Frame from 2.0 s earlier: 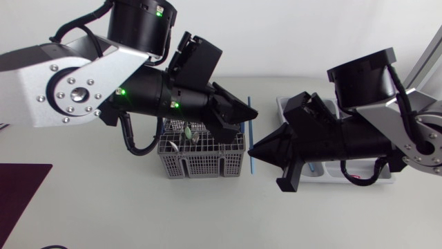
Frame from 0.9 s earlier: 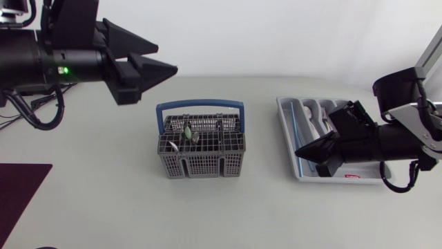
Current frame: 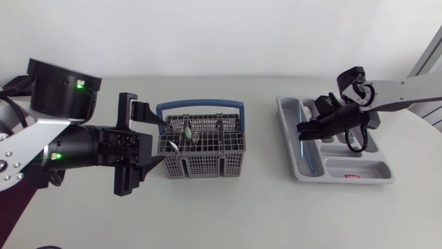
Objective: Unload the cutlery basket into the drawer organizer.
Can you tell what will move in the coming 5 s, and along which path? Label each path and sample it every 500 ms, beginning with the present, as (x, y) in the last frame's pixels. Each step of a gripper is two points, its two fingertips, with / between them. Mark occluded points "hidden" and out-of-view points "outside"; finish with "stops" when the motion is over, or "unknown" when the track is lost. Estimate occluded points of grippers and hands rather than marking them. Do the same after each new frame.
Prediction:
light blue chopstick: (301, 131) (291, 139) (291, 141) (291, 141) (291, 141) hidden hidden hidden hidden hidden hidden
white plastic spoon: (176, 152) (176, 152) (176, 152) (177, 152) (182, 149) (200, 149) (219, 149) (237, 146) (249, 144) (258, 146) (260, 147)
robot's left gripper: (168, 130)/(163, 168) (172, 129)/(163, 159) (173, 141)/(165, 159) (178, 140)/(171, 157) (177, 131)/(170, 150) (167, 116)/(161, 139) (184, 122)/(184, 128) (221, 136)/(224, 140) (231, 136)/(234, 139) (241, 139)/(244, 142) (241, 139)/(244, 142)
robot's right gripper: (300, 140)/(300, 140) (286, 140)/(303, 139) (272, 145)/(290, 140) (269, 147)/(288, 140) (271, 147)/(291, 140) (271, 147)/(292, 137) (271, 154)/(293, 135) (260, 160)/(283, 134) (250, 155)/(273, 127) (246, 149)/(262, 130) (250, 148)/(259, 137)

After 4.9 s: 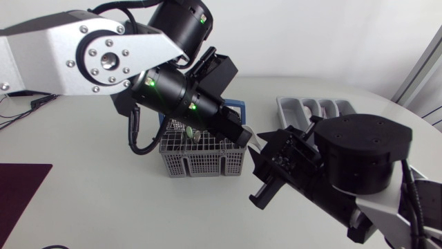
white plastic spoon: (260, 147) (260, 149) (260, 153) (284, 159) (311, 170) (336, 167) (354, 165) (355, 169) (349, 174) stops
robot's left gripper: (241, 139)/(244, 142) (241, 139)/(245, 142) (232, 129)/(253, 144) (202, 97)/(227, 116) (186, 124)/(204, 151) (178, 121)/(193, 153) (170, 124)/(186, 151) (168, 134)/(189, 152) (172, 134)/(195, 150) (174, 139)/(190, 149) (179, 140)/(190, 146)
robot's right gripper: (249, 148)/(259, 136) (254, 145)/(257, 141) (255, 150)/(256, 148) (276, 163)/(277, 162) (304, 175)/(305, 173) (331, 169)/(331, 168) (355, 170)/(355, 168) (353, 169)/(353, 166) (350, 181)/(351, 158) (343, 186)/(345, 159) (341, 193)/(342, 165)

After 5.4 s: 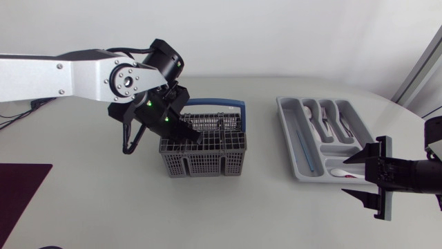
robot's left gripper: (179, 142)/(187, 145) (182, 142)/(186, 144) (184, 143)/(187, 144) (184, 139)/(187, 140) (185, 138)/(188, 139) (185, 138)/(189, 139) (186, 137)/(189, 138) (184, 135)/(187, 136) (183, 131)/(187, 132) (183, 124)/(186, 124) (183, 111)/(186, 112)
robot's right gripper: (340, 192)/(342, 164) (341, 191)/(343, 163) (342, 191)/(343, 163) (341, 194)/(343, 165) (324, 194)/(325, 163) (278, 194)/(282, 161) (239, 183)/(248, 155) (218, 175)/(230, 151) (214, 172)/(227, 149) (213, 174)/(225, 150) (213, 168)/(226, 142)

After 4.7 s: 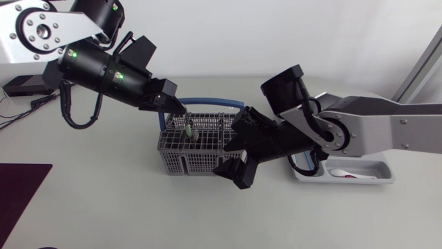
metal teaspoon: (189, 124) (195, 128) (204, 140) (221, 175) (226, 186) (229, 190) (230, 198) (281, 163) (332, 160) (349, 160) (345, 169)
robot's left gripper: (184, 117)/(187, 118) (186, 115)/(190, 116) (203, 146)/(204, 149) (216, 188)/(215, 195) (217, 196)/(215, 202) (221, 198)/(219, 204) (223, 171)/(215, 192) (206, 121)/(215, 141) (196, 130)/(215, 148) (192, 132)/(213, 149) (191, 134)/(211, 149)
robot's right gripper: (212, 174)/(225, 151) (223, 167)/(234, 138) (247, 185)/(248, 147) (237, 206)/(234, 168) (231, 215)/(225, 188) (228, 206)/(226, 199) (229, 208)/(229, 207) (282, 170)/(282, 170) (331, 166)/(331, 166) (349, 163)/(349, 163) (346, 172)/(347, 171)

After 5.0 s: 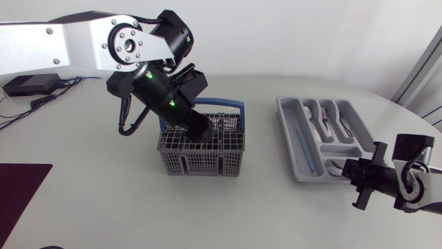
robot's left gripper: (191, 134)/(211, 149) (186, 131)/(206, 146) (180, 137)/(200, 151) (173, 134)/(189, 154) (177, 136)/(186, 165) (182, 142)/(185, 174) (175, 138)/(178, 169) stops
robot's right gripper: (346, 172)/(347, 171) (347, 173)/(355, 154) (318, 175)/(327, 152) (265, 159)/(278, 138) (220, 159)/(236, 145) (197, 144)/(216, 136) (187, 134)/(203, 131) (190, 137)/(201, 135) (191, 130)/(197, 130) (194, 132)/(198, 131) (196, 128)/(196, 128)

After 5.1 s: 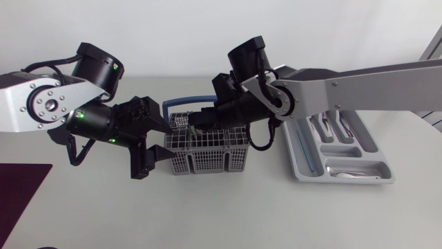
metal teaspoon: (200, 136) (197, 135) (197, 133) (203, 125) (231, 119) (317, 121) (365, 153) (358, 165) (346, 170) stops
robot's left gripper: (173, 137)/(176, 167) (173, 137)/(176, 167) (173, 137)/(176, 167) (176, 139)/(179, 169) (176, 140)/(178, 171) (177, 142)/(179, 173) (181, 145)/(182, 176) (181, 145)/(183, 177) (180, 144)/(182, 176) (178, 146)/(181, 176) (169, 150)/(179, 174)
robot's right gripper: (195, 126)/(196, 126) (191, 127)/(191, 127) (192, 126)/(192, 126) (197, 113)/(197, 113) (218, 104)/(218, 104) (320, 111)/(320, 111) (366, 146)/(366, 146) (347, 156)/(347, 156) (328, 153)/(337, 153) (269, 139)/(280, 135) (209, 137)/(222, 132)

